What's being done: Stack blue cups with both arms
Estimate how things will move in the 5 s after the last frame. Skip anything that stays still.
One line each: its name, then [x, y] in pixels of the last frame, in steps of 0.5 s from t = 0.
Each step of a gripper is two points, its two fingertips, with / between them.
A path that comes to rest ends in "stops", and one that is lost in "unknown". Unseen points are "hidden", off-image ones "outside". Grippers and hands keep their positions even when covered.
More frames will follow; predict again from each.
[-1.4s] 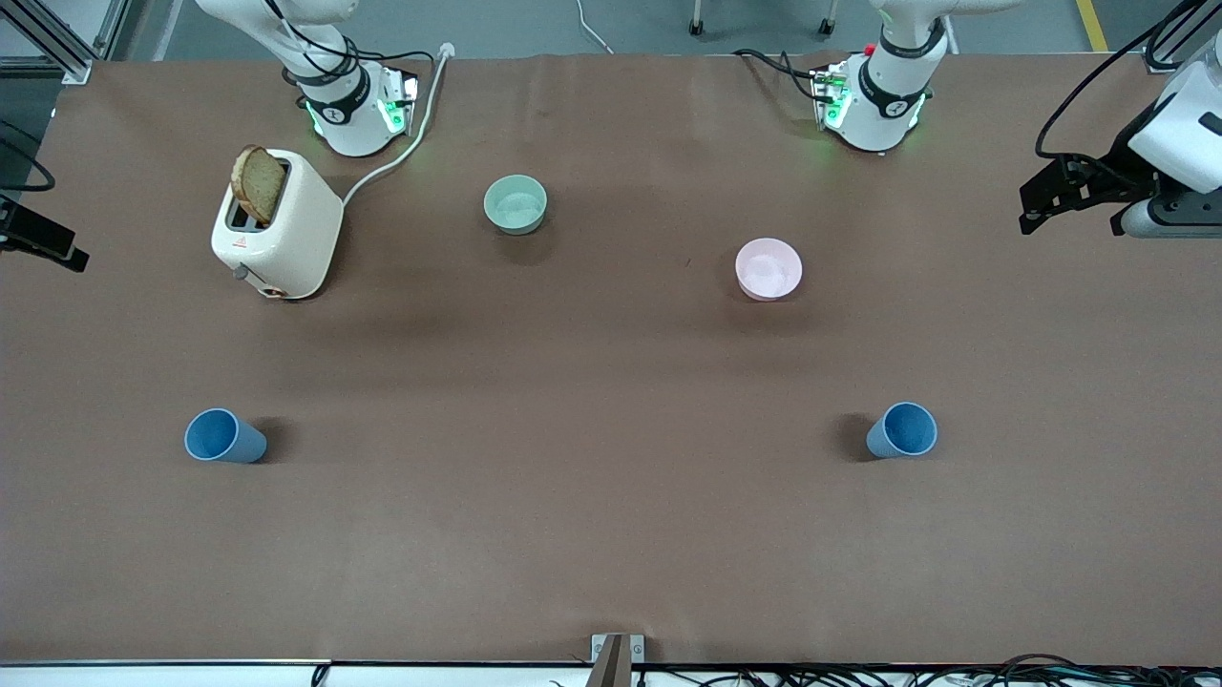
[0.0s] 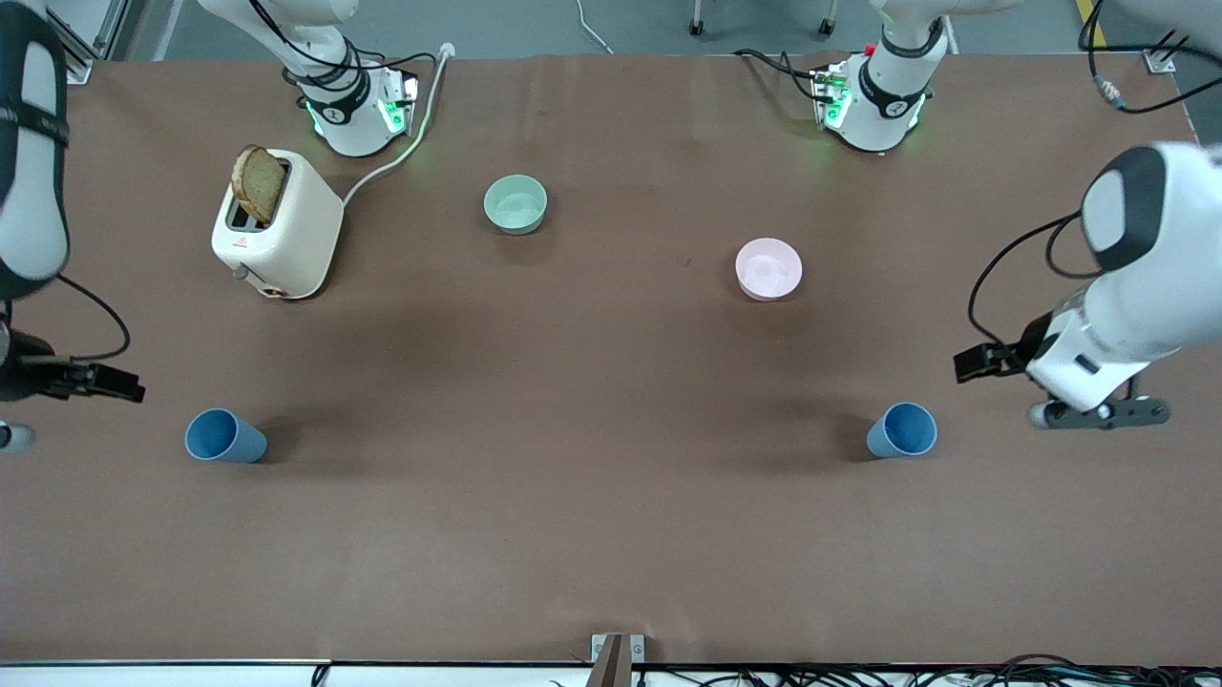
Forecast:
blue cup: [225, 437] [225, 437] [225, 437] [225, 437] [222, 437] [225, 437] [276, 432] [328, 427] [447, 386] [554, 337] [592, 323]
blue cup: [901, 431] [901, 431] [901, 431] [901, 431] [819, 413] [735, 393] [683, 374] [631, 354] [612, 346] stops
robot's left gripper: [962, 376]/[1028, 374] [928, 415]/[984, 412] [915, 425]/[960, 422] [917, 433]/[929, 431] [913, 434]/[915, 434] [736, 384]/[738, 383] [631, 344]/[633, 342] [621, 353]/[635, 343] [638, 342]/[684, 306] [826, 330]/[892, 301] [1005, 292]/[1089, 277]
robot's right gripper: [68, 392]/[136, 395] [118, 427]/[178, 428] [151, 436]/[207, 437] [164, 440]/[214, 441] [188, 442]/[198, 443] [184, 438]/[188, 438] [181, 437]/[185, 437] [268, 433]/[271, 433] [436, 381]/[440, 382] [535, 329]/[538, 330] [578, 326]/[581, 326]

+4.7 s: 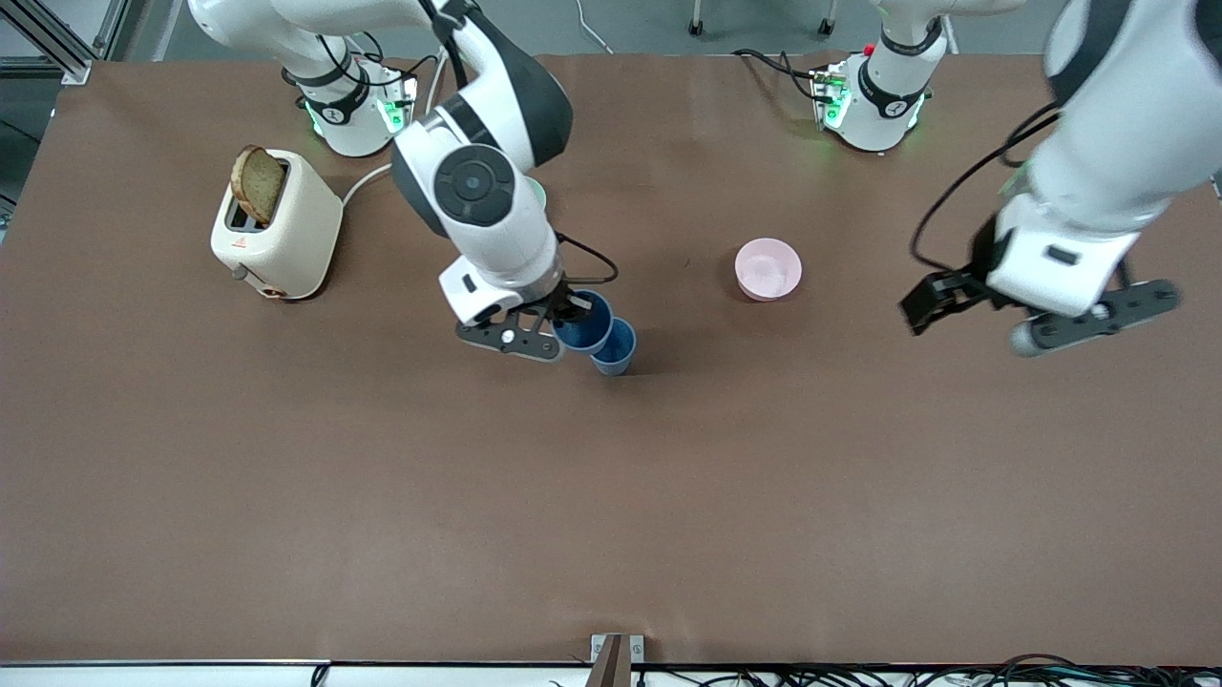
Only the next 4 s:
blue cup: [584, 321] [596, 324] [608, 327] [610, 332] stops
robot's left gripper: [916, 327]/[989, 304] [1037, 278]/[1125, 266] [1062, 241]/[1148, 234] [1015, 241]/[1098, 238] [1020, 237]/[1105, 238] [1021, 237]/[1106, 239] [1024, 239]/[1109, 241] stops
robot's right gripper: [556, 320]/[560, 321] [581, 325]/[584, 325] [584, 321]/[587, 322] [587, 327]/[590, 328] [573, 325]/[604, 332] [458, 346]/[519, 366] [201, 351]/[271, 366] [46, 296]/[118, 306] [8, 269]/[84, 281]

